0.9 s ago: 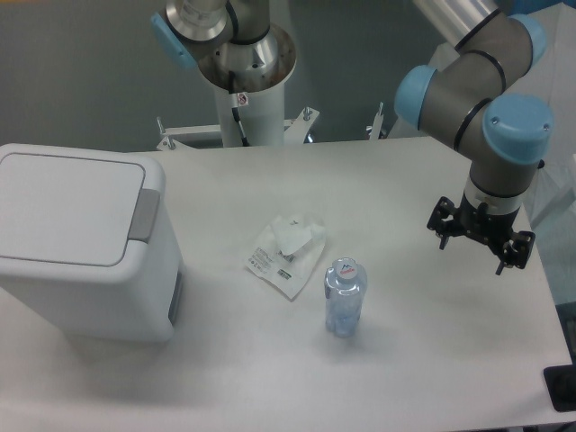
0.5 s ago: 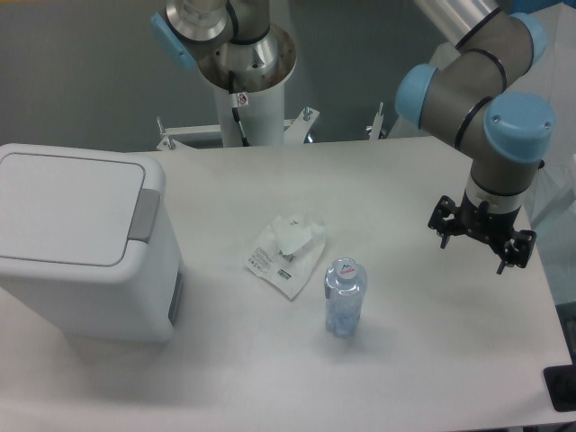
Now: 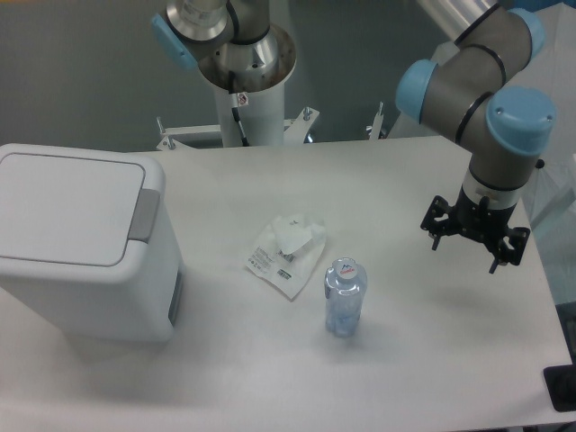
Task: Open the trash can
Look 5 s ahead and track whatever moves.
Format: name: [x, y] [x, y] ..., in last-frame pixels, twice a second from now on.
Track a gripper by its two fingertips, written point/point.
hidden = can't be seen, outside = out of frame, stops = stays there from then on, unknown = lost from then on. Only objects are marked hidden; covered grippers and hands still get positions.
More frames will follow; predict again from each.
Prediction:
white trash can lid: [67, 209] [67, 209] [67, 209] [67, 209] [67, 209] [67, 209] [67, 209] [57, 203] [35, 189] [13, 176] [5, 171]
gripper: [491, 270]/[438, 248] [474, 267]/[417, 252] [455, 251]/[393, 243] [390, 249]/[325, 245] [305, 250]/[236, 241] [239, 253]/[171, 238] [225, 224]/[157, 208] [219, 236]/[154, 220] [215, 241]/[150, 225] [215, 241]/[150, 225] [215, 238]/[148, 221]

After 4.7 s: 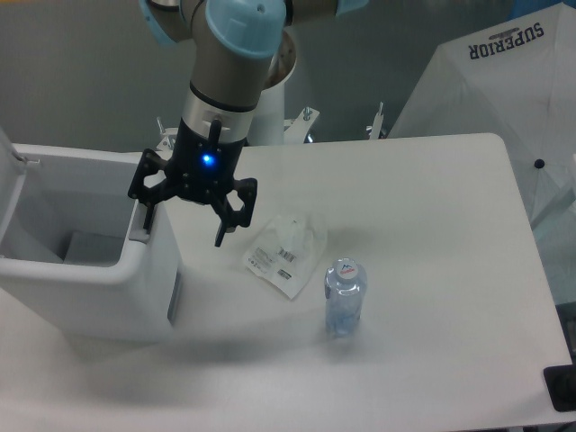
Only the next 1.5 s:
gripper: [215, 243]/[150, 227] [228, 236]/[157, 219] [294, 244]/[220, 228] [388, 238]/[317, 227]

